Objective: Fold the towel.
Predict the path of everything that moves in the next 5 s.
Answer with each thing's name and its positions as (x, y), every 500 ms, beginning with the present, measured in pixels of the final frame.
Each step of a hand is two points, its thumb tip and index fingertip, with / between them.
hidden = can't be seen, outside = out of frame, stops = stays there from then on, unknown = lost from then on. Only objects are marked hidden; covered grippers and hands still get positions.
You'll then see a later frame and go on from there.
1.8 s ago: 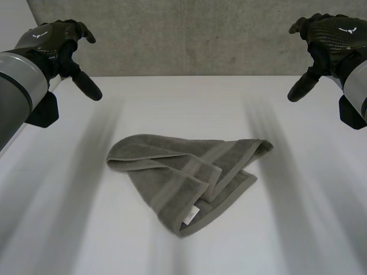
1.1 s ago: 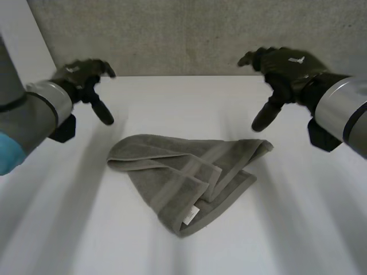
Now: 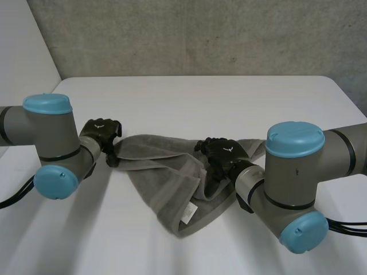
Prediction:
grey towel: (185, 175) (185, 175) (183, 173) (182, 170) (183, 166) (180, 65) (176, 89) (172, 127) (177, 130) (178, 133) (181, 131)
left robot hand: (114, 164)/(120, 135) (116, 157)/(118, 147) (118, 139)/(120, 128) (119, 125)/(122, 113) (118, 127)/(123, 115) outside (117, 113)/(123, 103) (118, 152)/(124, 139) (117, 158)/(123, 144) (115, 164)/(122, 148) (117, 158)/(124, 143)
right robot hand: (209, 190)/(196, 150) (204, 206)/(192, 164) (192, 197)/(183, 153) (185, 179)/(179, 139) (204, 134)/(196, 117) outside (238, 99)/(221, 81) (251, 146)/(237, 128) (272, 140)/(261, 124) (271, 146)/(259, 131) (280, 141)/(269, 127)

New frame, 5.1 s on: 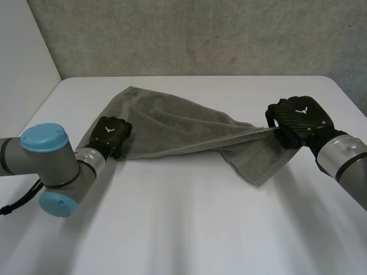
grey towel: (182, 130) (204, 135) (203, 136) (202, 137) (202, 137) (201, 137) (200, 137) (201, 134) (205, 126) (195, 112) (177, 56)
left robot hand: (118, 156)/(125, 142) (108, 161)/(115, 144) (108, 161)/(117, 145) (112, 160)/(119, 147) (111, 158)/(118, 145) (110, 161)/(115, 146) (108, 156)/(113, 147) (99, 137)/(104, 129) (73, 90)/(78, 80) (76, 67)/(81, 57) (60, 39)/(66, 30)
right robot hand: (282, 139)/(271, 126) (307, 136)/(300, 123) (303, 140)/(297, 127) (302, 143)/(296, 131) (300, 147)/(293, 134) (298, 150)/(291, 137) (293, 155)/(286, 142) (296, 143)/(288, 130) (304, 94)/(292, 82) (286, 77)/(274, 62) outside

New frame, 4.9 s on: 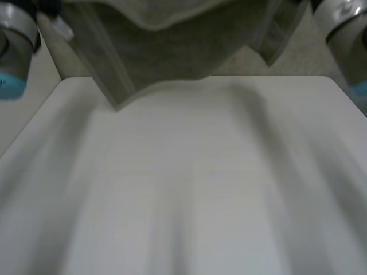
grey towel: (175, 37) (187, 129) (191, 135) (204, 124) (206, 131) (209, 137) (210, 141) (210, 142) (211, 142) (218, 142) (218, 147)
left robot hand: (54, 14)/(60, 5) (87, 140)/(90, 130) (79, 142)/(83, 132) (75, 127)/(79, 116) (88, 121)/(92, 111) (102, 116)/(105, 107) (110, 122)/(111, 95) (100, 141)/(101, 104) (98, 149)/(99, 111) (99, 153)/(100, 113) (99, 153)/(100, 114)
right robot hand: outside (278, 153)/(266, 140) (278, 171)/(268, 160) (323, 139)/(311, 125) (314, 130)/(302, 115) (304, 120)/(292, 106) (304, 131)/(291, 98) (306, 159)/(289, 119) (309, 163)/(297, 135) (322, 157)/(314, 141) (245, 156)/(236, 139)

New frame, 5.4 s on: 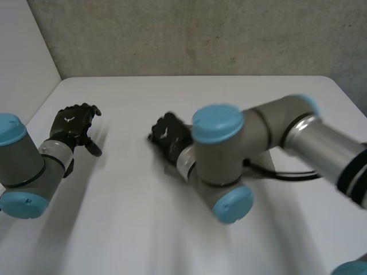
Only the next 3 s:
grey towel: (214, 151) (208, 154) (208, 154) (208, 152) (214, 148) (217, 147) (217, 148)
left robot hand: (99, 154)/(100, 115) (109, 161)/(113, 122) (149, 186)/(167, 150) (143, 176)/(155, 157) (160, 145)/(173, 123) (159, 148)/(172, 126) (161, 147)/(174, 126)
right robot hand: (162, 157)/(151, 139) (219, 147)/(202, 112) (270, 183)/(252, 139) (270, 184)/(252, 141) (274, 180)/(259, 136) (279, 176)/(266, 131) (279, 177)/(265, 132)

